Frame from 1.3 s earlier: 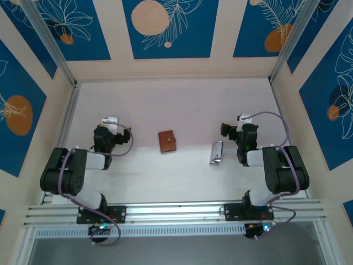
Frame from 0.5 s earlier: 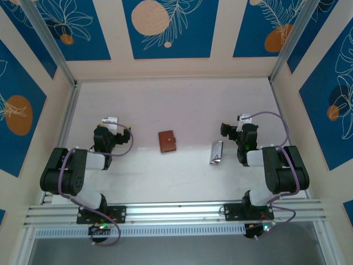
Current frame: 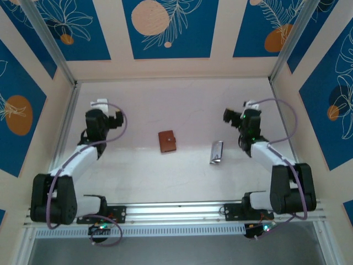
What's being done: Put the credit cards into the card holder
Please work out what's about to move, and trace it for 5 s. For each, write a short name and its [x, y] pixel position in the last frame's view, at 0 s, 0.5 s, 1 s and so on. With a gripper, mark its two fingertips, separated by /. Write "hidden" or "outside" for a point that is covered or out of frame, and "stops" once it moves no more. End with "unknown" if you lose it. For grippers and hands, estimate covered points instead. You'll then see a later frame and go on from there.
robot's left gripper: [97, 112]/[118, 111] [127, 121]/[135, 118] [159, 135]/[161, 135] [162, 136]/[162, 136] [162, 137]/[162, 137] [162, 138]/[162, 138] stops
robot's right gripper: [230, 111]/[249, 115] [211, 108]/[225, 113] [176, 131]/[183, 131] [167, 135]/[174, 134] [166, 139]/[172, 137] [168, 141]/[176, 139] [166, 142]/[174, 139] [169, 140]/[171, 139] [169, 138]/[170, 138] [161, 138]/[166, 137] [165, 141]/[169, 139]

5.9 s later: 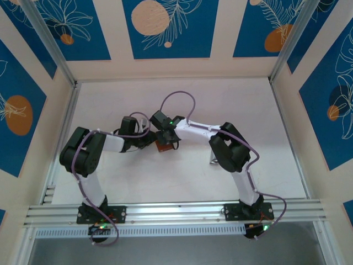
brown leather card holder: [163, 141] [163, 141] [163, 140] [163, 140] [163, 140] [163, 140] [163, 140] [159, 138] [156, 136] [159, 138] [160, 139]
robot's left gripper: [159, 138]/[159, 138] [159, 138]/[159, 138] [158, 138]/[158, 138] [156, 132]/[156, 132] [156, 132]/[156, 132] [156, 133]/[156, 133] [157, 133]/[157, 133] [153, 131]/[153, 131] [148, 129]/[148, 129] [154, 131]/[154, 131] [156, 132]/[156, 132]
robot's right gripper: [163, 141]/[170, 139] [163, 141]/[167, 140] [166, 140]/[166, 140] [165, 140]/[166, 140] [164, 140]/[165, 140] [163, 139]/[168, 138] [161, 140]/[168, 137] [152, 140]/[168, 134] [149, 138]/[167, 133] [155, 141]/[173, 136] [159, 139]/[172, 134]

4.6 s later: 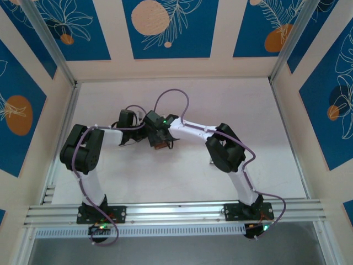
brown leather card holder: [160, 139] [161, 140] [163, 140] [166, 137] [169, 136] stops
robot's left gripper: [154, 131]/[154, 131] [156, 133]/[156, 133] [157, 133]/[157, 133] [159, 134]/[159, 134] [161, 135]/[161, 135] [161, 136]/[161, 136] [162, 137]/[162, 137] [156, 147]/[156, 147] [159, 151]/[159, 151] stops
robot's right gripper: [156, 140]/[173, 135] [160, 139]/[171, 135] [162, 138]/[173, 135] [166, 136]/[168, 135] [169, 132]/[169, 132] [179, 126]/[179, 125] [176, 122]/[183, 121] [171, 128]/[171, 128] [171, 124]/[171, 124] [173, 127]/[174, 127] [177, 134]/[177, 134]

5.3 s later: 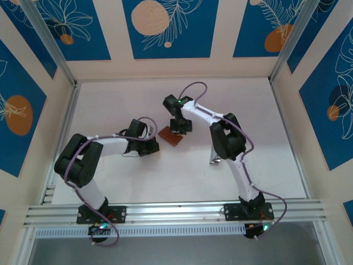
brown leather card holder: [170, 136] [172, 136] [171, 137] [169, 137] [167, 135] [164, 136] [163, 138] [161, 141] [164, 141] [165, 138] [163, 138]
robot's left gripper: [159, 150]/[159, 150] [162, 145]/[162, 145] [163, 144]/[163, 144] [163, 144]/[163, 144] [161, 145]/[164, 144] [146, 149]/[152, 147] [151, 139]/[153, 138] [155, 145]/[157, 144] [160, 148]/[161, 148] stops
robot's right gripper: [181, 134]/[181, 134] [181, 131]/[182, 131] [178, 135]/[178, 135] [175, 132]/[176, 132] [163, 134]/[163, 134] [160, 142]/[160, 142] [162, 147]/[162, 147] [162, 144]/[162, 145] [162, 138]/[162, 139] [161, 131]/[161, 132] [161, 129]/[162, 130]

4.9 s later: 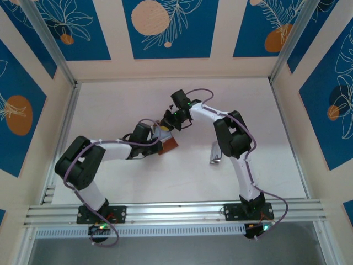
brown leather card holder: [164, 137] [160, 140] [168, 148] [173, 151] [175, 151] [176, 154] [176, 154] [175, 154] [174, 154] stops
robot's left gripper: [161, 148]/[162, 148] [153, 150]/[156, 149] [151, 141]/[154, 139] [155, 156]/[164, 154] [163, 161]/[172, 155] [171, 164]/[173, 162] [164, 157]/[164, 157] [165, 154]/[165, 154] [163, 154]/[163, 154] [162, 155]/[163, 155] [153, 152]/[161, 151]
robot's right gripper: [161, 128]/[161, 128] [161, 137]/[161, 137] [172, 146]/[172, 146] [181, 151]/[181, 151] [183, 151]/[183, 151] [186, 152]/[186, 152] [186, 147]/[189, 148] [176, 144]/[176, 144] [181, 143]/[181, 143] [173, 146]/[173, 146] [171, 147]/[171, 147]

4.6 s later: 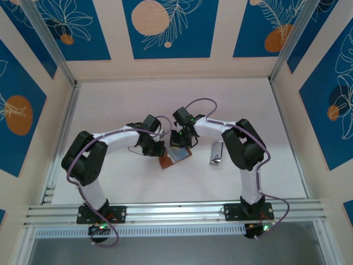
robot's left gripper: [162, 155]/[163, 155] [150, 150]/[157, 149] [159, 148]/[159, 148] [159, 155]/[159, 155] [158, 155]/[160, 154] [158, 155]/[160, 155] [159, 155]/[160, 155] [159, 155]/[160, 155] [158, 154]/[162, 154] [153, 155]/[162, 155] [159, 158]/[172, 164]
robot's right gripper: [172, 147]/[172, 147] [171, 147]/[171, 147] [171, 147]/[171, 147] [167, 150]/[167, 150] [163, 153]/[163, 153] [164, 148]/[166, 149] [175, 145]/[175, 145] [175, 148]/[175, 148] [169, 151]/[169, 151] stops

